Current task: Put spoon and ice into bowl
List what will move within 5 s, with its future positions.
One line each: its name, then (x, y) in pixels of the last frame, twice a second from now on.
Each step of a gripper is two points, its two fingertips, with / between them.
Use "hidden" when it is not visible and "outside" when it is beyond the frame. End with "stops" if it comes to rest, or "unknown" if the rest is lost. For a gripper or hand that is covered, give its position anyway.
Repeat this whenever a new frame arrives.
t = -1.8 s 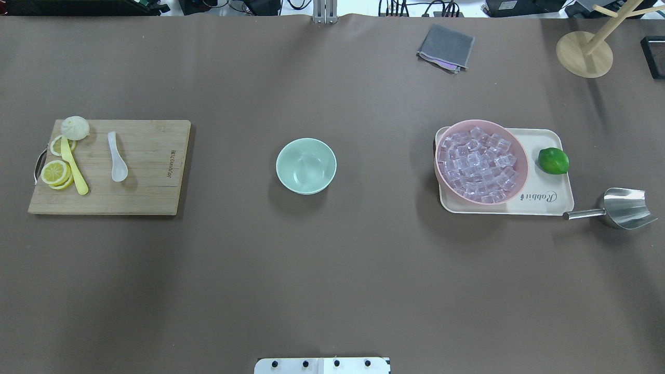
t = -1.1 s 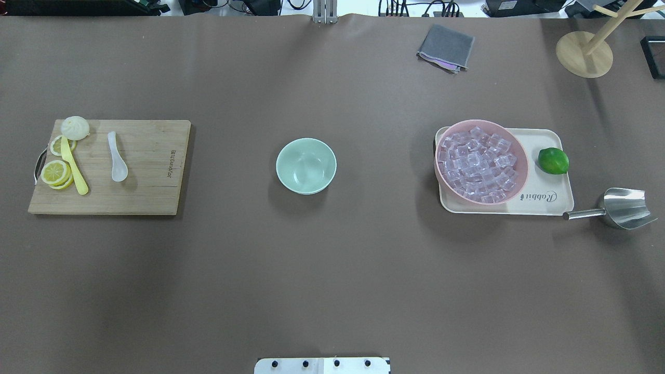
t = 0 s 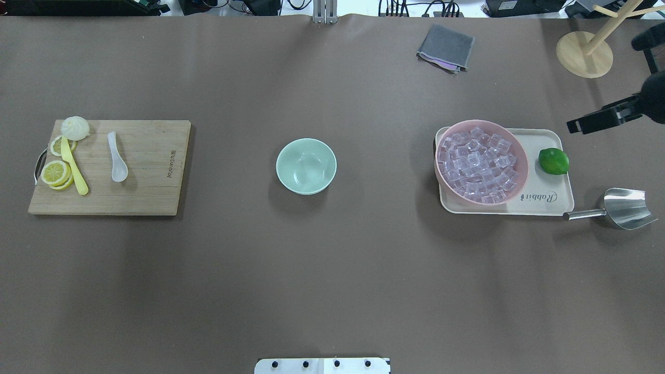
white ceramic spoon: (118, 159) (118, 159) (118, 159) (118, 159) (118, 159) (118, 159) (117, 160) (116, 161) (141, 146) (195, 146) (257, 153)
robot's left gripper: outside (18, 112)/(58, 111) (61, 128)/(100, 122) (78, 142)/(111, 137) (93, 147)/(120, 141) (101, 147)/(124, 143) (109, 148)/(123, 145) (116, 146)/(122, 144) (148, 126)/(154, 124) (217, 125)/(222, 121) (262, 137)/(268, 133)
robot's right gripper: (572, 127)/(609, 111) (510, 140)/(552, 132) (487, 143)/(530, 142) (480, 145)/(523, 147) (479, 146)/(522, 148) (479, 147)/(522, 149) (479, 148)/(522, 150) (478, 149)/(521, 151) (475, 150)/(517, 151) (464, 147)/(504, 147) (458, 145)/(498, 145)

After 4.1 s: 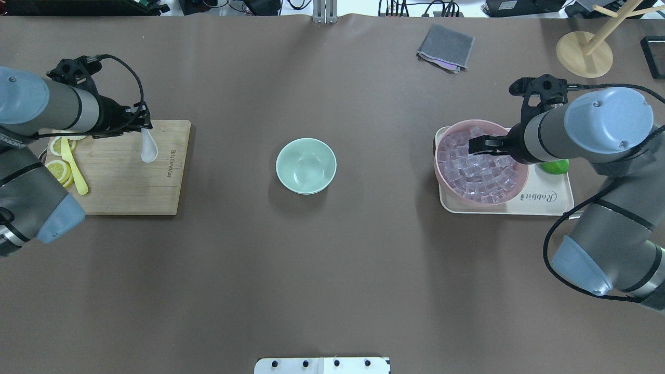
white ceramic spoon: (148, 141) (210, 148) (272, 155) (297, 164) stops
robot's left gripper: (163, 123)/(168, 120) (230, 126)/(235, 122) (268, 140)/(274, 136) (284, 147)/(289, 143) (271, 153)/(296, 141) (218, 146)/(258, 136) (210, 144)/(251, 135) (210, 144)/(250, 135) (205, 140)/(246, 131) (142, 105)/(185, 106) outside/(31, 83)
robot's right gripper: (472, 149)/(514, 150) (462, 146)/(502, 146) (458, 146)/(498, 145) (456, 148)/(495, 147) (456, 149)/(495, 148) (461, 152)/(495, 151) (464, 157)/(490, 155) (465, 159)/(483, 158) (466, 156)/(475, 156) (436, 138)/(447, 137) (389, 127)/(400, 126)

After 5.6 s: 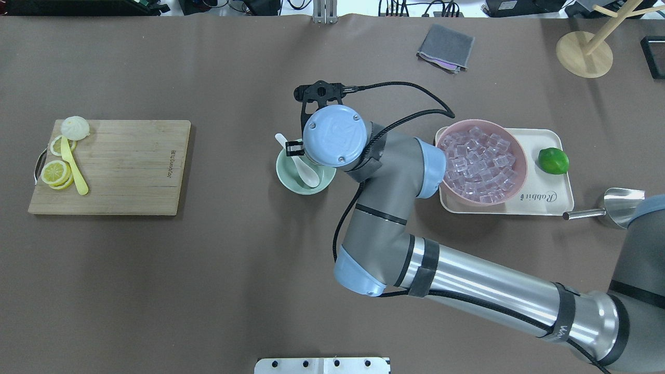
robot's right gripper: (315, 149)/(324, 148) (294, 172)/(304, 171) (271, 156)/(311, 152) (286, 139)/(330, 134) (294, 138)/(339, 132) (329, 138)/(373, 133) (406, 113)/(449, 110) (504, 101)/(551, 93) (634, 123)/outside outside outside

